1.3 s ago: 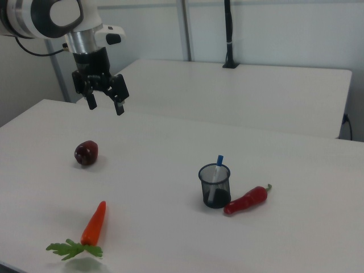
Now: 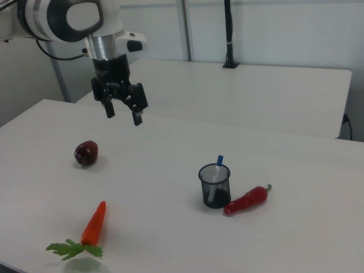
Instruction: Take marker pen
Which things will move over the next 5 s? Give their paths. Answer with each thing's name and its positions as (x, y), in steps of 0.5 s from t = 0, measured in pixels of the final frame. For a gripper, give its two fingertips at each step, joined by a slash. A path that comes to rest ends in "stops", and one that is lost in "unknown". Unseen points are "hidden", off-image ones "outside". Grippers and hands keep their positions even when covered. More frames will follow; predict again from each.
blue and white marker pen: (216, 179) (216, 179) (216, 179) (216, 179) (216, 179) (216, 179) (217, 174) (218, 166) (205, 156) (182, 144) (160, 132)
gripper: (138, 124)/(113, 118) (184, 144)/(159, 137) (214, 154)/(186, 149) (230, 161)/(208, 157) (231, 162)/(218, 158) (228, 162)/(220, 160) (226, 160)/(222, 159) (227, 155)/(223, 154) (226, 127)/(222, 126) (219, 108)/(214, 106) (175, 110)/(171, 108)

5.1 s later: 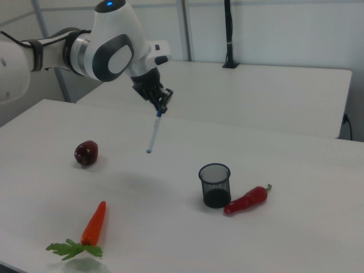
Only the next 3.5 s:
blue and white marker pen: (155, 129) (122, 148) (112, 168) (109, 178) (113, 182) (116, 186) stops
gripper: (166, 112)/(161, 111) (134, 131)/(130, 130) (122, 152)/(117, 151) (120, 165)/(116, 163) (125, 165)/(113, 162) (132, 154)/(111, 150) (127, 133)/(105, 130) (120, 117)/(96, 113)

